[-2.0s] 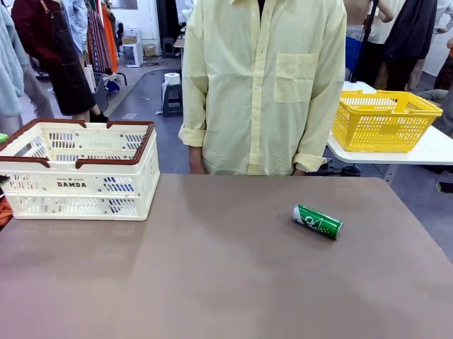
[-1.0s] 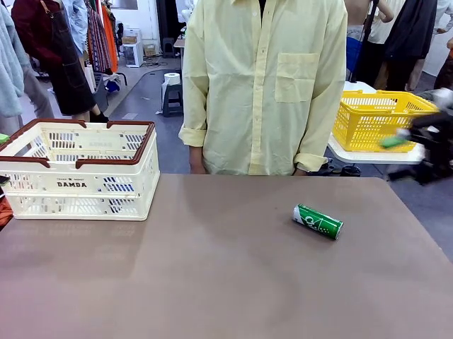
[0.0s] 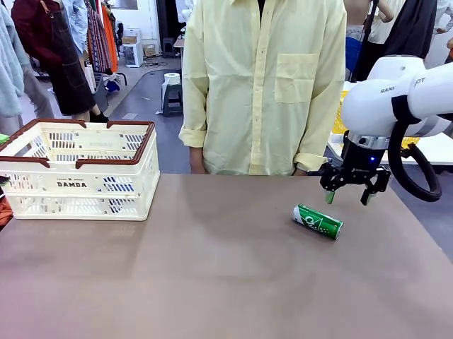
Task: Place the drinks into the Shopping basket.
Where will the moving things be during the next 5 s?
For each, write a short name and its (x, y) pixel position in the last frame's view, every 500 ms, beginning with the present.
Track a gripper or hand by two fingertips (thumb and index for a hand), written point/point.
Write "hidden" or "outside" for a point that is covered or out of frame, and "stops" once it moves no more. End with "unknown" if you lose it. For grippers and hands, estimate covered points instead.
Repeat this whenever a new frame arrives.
green soda can: (318, 222) (318, 222) (318, 222) (318, 222) (318, 222) (318, 222) (321, 218) (326, 217) (330, 216) (317, 220) (236, 248)
robot's right gripper: (363, 205)/(330, 202) (354, 200)/(326, 205) (332, 193)/(320, 209) (330, 198)/(318, 213) (321, 214)/(309, 228) (317, 219)/(308, 231) (317, 225)/(311, 231) (341, 216)/(332, 222) (352, 220)/(342, 227) (306, 228)/(293, 232) (209, 249)/(193, 247)

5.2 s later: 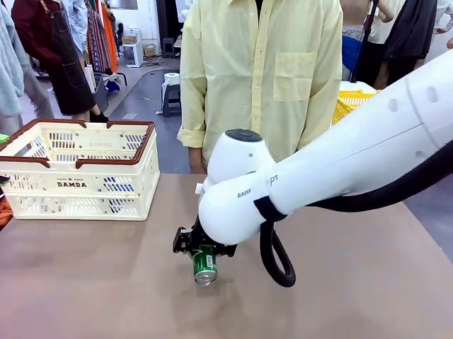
green soda can: (204, 258) (199, 259) (196, 266) stops
robot's left gripper: (4, 142)/(5, 180) (4, 142)/(5, 180) (4, 142)/(5, 180) (4, 142)/(5, 180) (4, 142)/(5, 180) (3, 143)/(4, 180) (3, 143)/(4, 180) (3, 143)/(4, 180) (39, 148)/(24, 182) (194, 220)/(156, 232) (217, 274)/(180, 270)
robot's right gripper: (206, 262)/(190, 261) (204, 267)/(189, 265) (207, 265)/(180, 262) (211, 263)/(176, 259) (230, 249)/(193, 246) (336, 219)/(317, 202) (443, 195)/outside stops

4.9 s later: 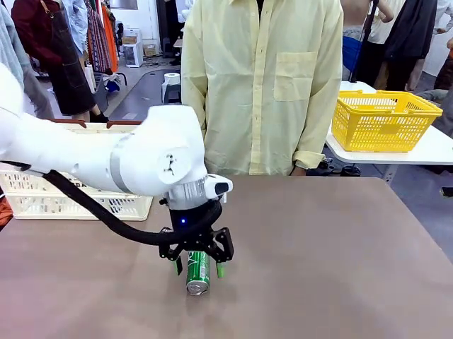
green soda can: (198, 266) (198, 266) (198, 266) (198, 266) (189, 261) (153, 234) (118, 207) (103, 193) (63, 131) (56, 119) (59, 139)
robot's left gripper: (221, 273)/(182, 271) (211, 267)/(176, 262) (216, 263)/(183, 260) (212, 262)/(185, 260) (209, 262)/(189, 261) (193, 224)/(170, 225) (121, 181)/(96, 185) (126, 188)/(101, 191) (84, 130)/(62, 136) (71, 118)/(52, 119) (72, 136)/(54, 137)

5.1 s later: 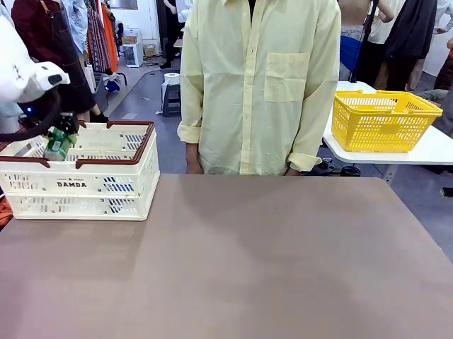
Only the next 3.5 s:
green soda can: (59, 143) (64, 162) (69, 181) (73, 196) stops
hand on the left: (203, 181)/(197, 191) (200, 181)/(194, 192) (197, 181)/(191, 192) (194, 182)/(188, 192) (190, 182)/(185, 193) (187, 183)/(181, 193) (183, 182)/(177, 193) (178, 182)/(173, 192)
hand on the right: (282, 185)/(285, 196) (278, 185)/(281, 195) (275, 185)/(278, 195) (272, 184)/(275, 195) stops
robot's left gripper: (72, 142)/(54, 142) (75, 164)/(58, 164) (78, 169)/(58, 169) (85, 152)/(56, 152) (89, 105)/(58, 117) (4, 106)/(6, 147) outside outside

